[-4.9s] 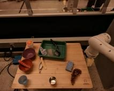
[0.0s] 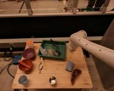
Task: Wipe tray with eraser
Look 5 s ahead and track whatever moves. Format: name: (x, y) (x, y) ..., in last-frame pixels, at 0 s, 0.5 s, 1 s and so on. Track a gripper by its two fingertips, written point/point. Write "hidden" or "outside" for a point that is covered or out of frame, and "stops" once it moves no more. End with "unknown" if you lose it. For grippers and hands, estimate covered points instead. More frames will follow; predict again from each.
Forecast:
robot gripper: (70, 59)/(70, 56) (69, 59)/(69, 56) (68, 58)/(67, 55) (66, 56)/(64, 52) (64, 53)/(59, 48) (62, 50)/(53, 44) (61, 48)/(49, 44) (57, 48)/(46, 46) (55, 49)/(44, 48) (55, 49)/(45, 49) (54, 50)/(47, 50)

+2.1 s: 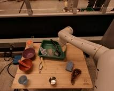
robot gripper: (64, 52)/(58, 47) (62, 50)/(52, 44) (61, 48)/(49, 45) (57, 49)/(45, 47) (55, 49)/(44, 48) (55, 50)/(46, 49) (54, 50)/(47, 50) (53, 50)/(48, 50) (53, 51)/(48, 51) (52, 51)/(49, 51) (51, 52)/(49, 51)

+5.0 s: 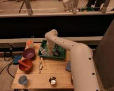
grey-brown eraser: (50, 52) (50, 53) (50, 53) (51, 53) (51, 53) (51, 53) (52, 53) (51, 54) (51, 54) stops
robot gripper: (51, 52)/(49, 51) (55, 50)/(45, 50) (56, 50)/(44, 50) (55, 51)/(47, 51) (55, 52)/(48, 52) (55, 52)/(48, 52) (55, 53)/(49, 53) (54, 53)/(48, 53) (54, 53)/(48, 53) stops

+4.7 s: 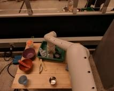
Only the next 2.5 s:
grey-brown eraser: (51, 55) (51, 55) (51, 54) (50, 53) (48, 53) (48, 54)
robot gripper: (54, 54)/(48, 54) (54, 54)/(48, 54) (53, 53)/(48, 53) (53, 52)/(47, 52) (51, 52)/(45, 52) (51, 53)/(45, 53)

